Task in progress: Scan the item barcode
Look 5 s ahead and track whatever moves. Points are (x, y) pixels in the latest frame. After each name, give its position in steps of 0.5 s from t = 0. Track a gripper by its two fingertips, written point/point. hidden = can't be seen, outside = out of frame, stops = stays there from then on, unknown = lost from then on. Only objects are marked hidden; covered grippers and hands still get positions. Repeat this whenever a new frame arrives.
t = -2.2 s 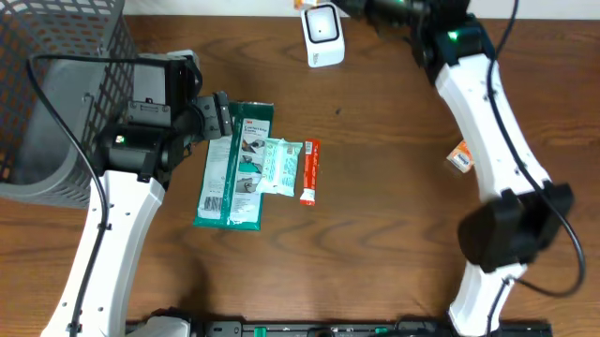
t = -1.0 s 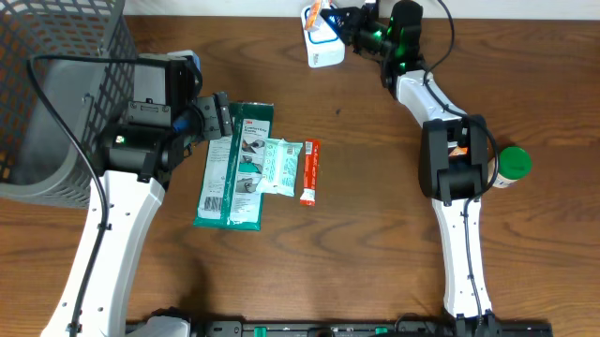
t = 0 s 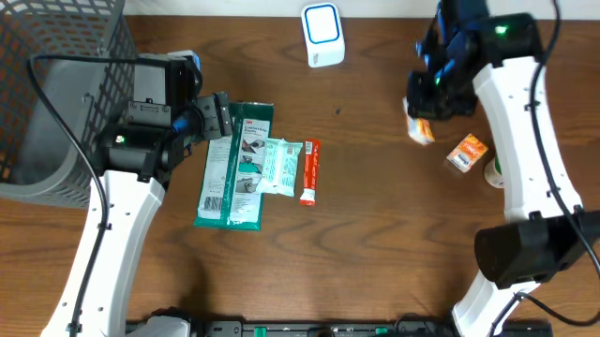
small orange tissue pack: (418, 123) (432, 171) (464, 171) (471, 172) (472, 171) (472, 171) (472, 171) (472, 171) (472, 171) hidden hidden
small orange tissue pack: (467, 153) (467, 153) hidden (492, 145) stops
red stick sachet: (309, 172) (309, 172) (309, 172) (309, 172) (309, 172) (309, 172) (309, 172) (325, 166) (331, 164) stops
robot's left gripper: (182, 111)/(226, 106) (182, 111)/(226, 106) (182, 111)/(226, 106) (182, 111)/(226, 106) (182, 111)/(226, 106) (182, 111)/(226, 106) (182, 111)/(226, 106) (182, 111)/(226, 106) (182, 111)/(226, 106) (182, 111)/(226, 106) (217, 114)/(225, 113)
robot's right gripper: (418, 120)/(418, 120) (428, 166)/(428, 166) (454, 169)/(460, 169) (441, 177)/(474, 171) (363, 157)/(392, 159) (308, 171)/(330, 167) (300, 185)/(321, 179) (328, 178)/(346, 175) (332, 178)/(353, 173) (345, 180)/(385, 172) (363, 172)/(367, 171)

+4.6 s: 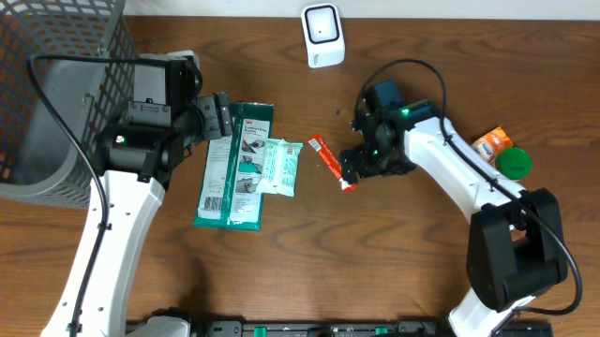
red stick sachet: (332, 164) (332, 164) (332, 164) (332, 164) (332, 164) (332, 164) (333, 163) (334, 163) (335, 162) (357, 153) (370, 147)
robot's left gripper: (182, 111)/(226, 106) (236, 121)/(238, 121) (307, 146)/(309, 146) (322, 162)/(324, 162) (320, 166)/(321, 166) (322, 149)/(324, 149) (320, 156)/(322, 156) (320, 156)/(322, 156) (320, 156)/(322, 156) (318, 150)/(320, 150) (280, 114)/(285, 114)
robot's right gripper: (345, 176)/(384, 168) (364, 172)/(364, 172) (361, 174)/(362, 174) (352, 178)/(364, 176) (349, 177)/(364, 174) (348, 178)/(364, 175) (347, 177)/(363, 175) (339, 180)/(351, 179) (340, 183)/(340, 183) (358, 180)/(358, 180) (378, 170)/(378, 170)

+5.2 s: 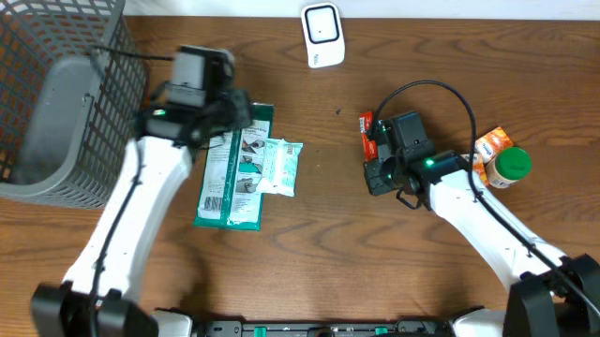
red stick sachet: (371, 146) (341, 122) (329, 85) (324, 50) (332, 24) (337, 23) (341, 39) (349, 44) (351, 42) (348, 32) hidden
robot's left gripper: (238, 109)/(248, 106) (141, 104)/(176, 85) (139, 108)/(175, 88) stops
robot's right gripper: (374, 172)/(374, 172) (357, 147)/(357, 147) (355, 113)/(355, 113) (358, 59)/(358, 59) (365, 28)/(365, 28) (359, 38)/(359, 38) (366, 50)/(366, 50) (369, 54)/(369, 54) (370, 55)/(370, 55) (366, 43)/(366, 43) (372, 24)/(372, 24)

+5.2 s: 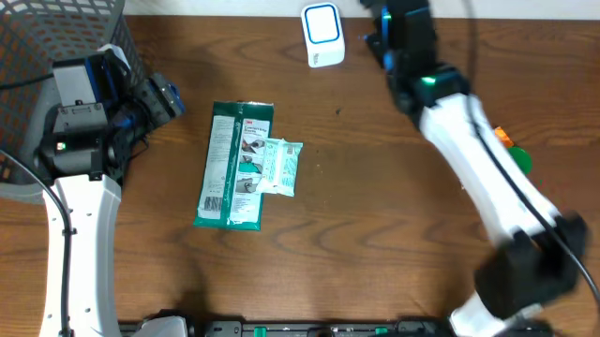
red stick sachet: hidden (455, 72) (468, 133) (475, 152) (478, 160) stops
pale mint wipes packet: (279, 168) (279, 168) (279, 168) (279, 168) (279, 168) (279, 168) (279, 168) (279, 168) (279, 168) (279, 168) (303, 169)
robot's left gripper: (139, 109)/(175, 89) (139, 109)/(175, 89) (139, 109)/(175, 89) (139, 109)/(175, 89) (139, 109)/(175, 89) (139, 109)/(175, 89) (139, 109)/(175, 89) (151, 120)/(176, 106) (231, 162)/(233, 161) (253, 175)/(256, 174) (306, 191)/(310, 191)
robot's right gripper: (399, 14)/(399, 14) (440, 123)/(440, 123) (446, 156)/(446, 156) (434, 158)/(467, 170) (431, 174)/(475, 182) (406, 159)/(446, 168) (310, 175)/(346, 172) (318, 171)/(358, 167) (350, 159)/(388, 164) stops

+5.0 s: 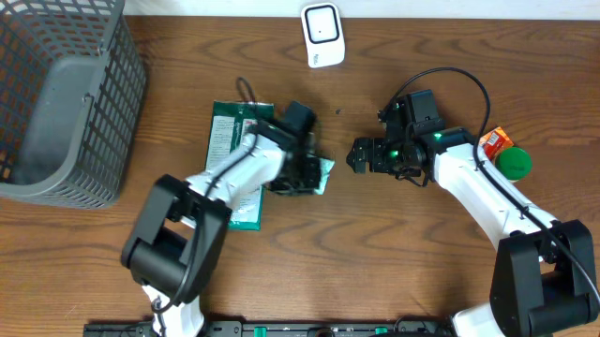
pale mint wipes packet: (303, 169) (303, 168) (303, 171) (304, 172) (304, 172) (304, 172) (312, 175) (321, 177) stops
robot's left gripper: (306, 191)/(310, 191) (297, 176)/(302, 176) (292, 170)/(298, 170) (313, 183)/(319, 184) (282, 151)/(288, 151) (274, 169)/(279, 168) (282, 171)/(288, 171) (290, 174)/(295, 174) (290, 174)/(295, 174) (290, 173)/(296, 173) (274, 139)/(285, 137)
robot's right gripper: (349, 159)/(388, 163) (352, 160)/(390, 165) (352, 160)/(391, 165) (352, 160)/(391, 165) (352, 160)/(391, 165) (350, 158)/(388, 162) (333, 165)/(368, 170) (321, 173)/(344, 181) (323, 180)/(332, 183) (327, 182)/(331, 183) (329, 178)/(329, 178)

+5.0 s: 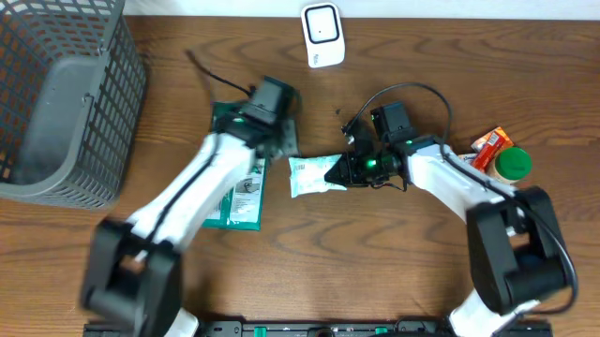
pale mint wipes packet: (318, 175) (339, 148) (360, 121) (381, 95) hidden hidden (328, 21) (330, 32) (329, 41) (329, 42) (357, 75)
robot's left gripper: (274, 139)/(285, 137) (155, 96)/(179, 84) (124, 109)/(163, 84) (129, 132)/(169, 109) stops
robot's right gripper: (329, 178)/(329, 178) (331, 171)/(332, 171) (363, 168)/(363, 167) (398, 98)/(398, 98) (356, 49)/(357, 49) (335, 22)/(335, 22) (337, 6)/(337, 6) (340, 35)/(340, 34) (334, 45)/(334, 44) (334, 43)/(334, 42) (348, 42)/(348, 42)

